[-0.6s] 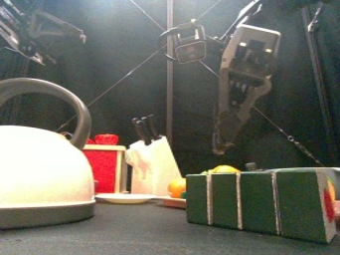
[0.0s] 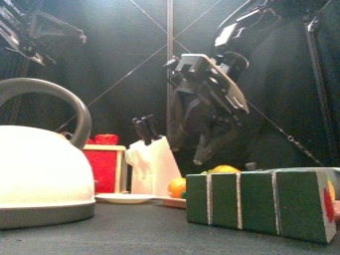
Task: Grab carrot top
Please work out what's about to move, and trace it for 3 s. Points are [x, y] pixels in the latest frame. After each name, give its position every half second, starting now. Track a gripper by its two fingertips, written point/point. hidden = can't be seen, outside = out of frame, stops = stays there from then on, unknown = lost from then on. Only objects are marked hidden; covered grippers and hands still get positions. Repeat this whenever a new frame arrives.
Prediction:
right gripper: [175, 150]/[197, 163] [166, 162]/[196, 175] [161, 169]/[194, 182] [167, 179]/[197, 188] [176, 193]/[203, 198] [177, 197]/[202, 200] [181, 197]/[197, 199]

